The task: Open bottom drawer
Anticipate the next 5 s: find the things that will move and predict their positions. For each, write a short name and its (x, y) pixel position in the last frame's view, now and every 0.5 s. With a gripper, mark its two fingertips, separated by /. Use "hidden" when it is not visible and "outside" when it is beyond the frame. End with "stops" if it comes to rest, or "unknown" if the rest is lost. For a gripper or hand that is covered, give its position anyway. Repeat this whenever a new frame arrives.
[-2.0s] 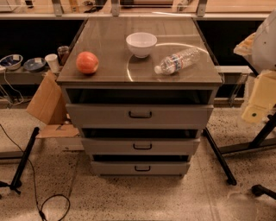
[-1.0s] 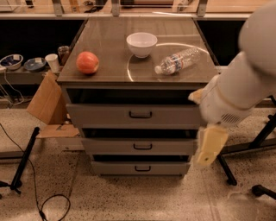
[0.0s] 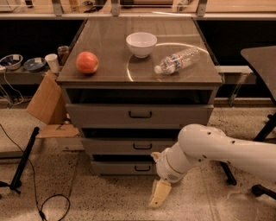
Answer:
robot gripper with yellow fingers: (152, 155)/(153, 206) (151, 156)/(151, 207) (147, 160)/(144, 208) (142, 160)/(137, 206) (138, 159)/(130, 204) (135, 159)/(125, 202) (135, 160)/(123, 199) (135, 160)/(121, 198) (136, 158)/(123, 194) (137, 157)/(127, 188) (138, 156)/(129, 184)

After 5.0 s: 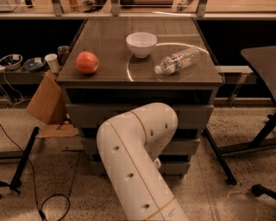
robot gripper with yellow fingers: (138, 156)/(129, 184) (139, 159)/(132, 183) (139, 160)/(134, 180) (139, 160)/(135, 177) (139, 161)/(135, 173) (139, 161)/(135, 169) (138, 161)/(133, 167) (139, 160)/(135, 165) (141, 159)/(137, 163) stops

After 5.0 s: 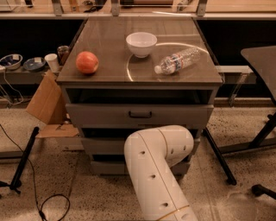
gray drawer with black handle: (141, 167) (141, 167) (141, 167) (141, 170) (141, 172) (141, 173) (141, 175) (141, 177) (141, 178) (141, 179) (141, 181)
robot gripper with yellow fingers: (141, 160)/(138, 162) (142, 161)/(138, 163) (142, 161)/(138, 164) (143, 167)/(139, 169) (143, 171)/(139, 174) (143, 174)/(139, 176) (144, 178)/(140, 180) (143, 181)/(139, 184) (143, 184)/(139, 186) (142, 187)/(138, 189) (143, 191)/(139, 193)

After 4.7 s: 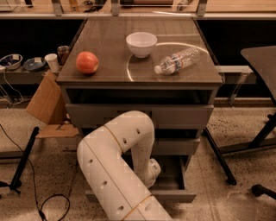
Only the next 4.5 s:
robot gripper with yellow fingers: (142, 189)/(138, 191) (144, 192)/(140, 194) (146, 194)/(142, 196) (149, 194)/(146, 197) (151, 191)/(151, 195) (153, 190)/(156, 195) (156, 188)/(160, 193) (160, 185)/(165, 190) stops

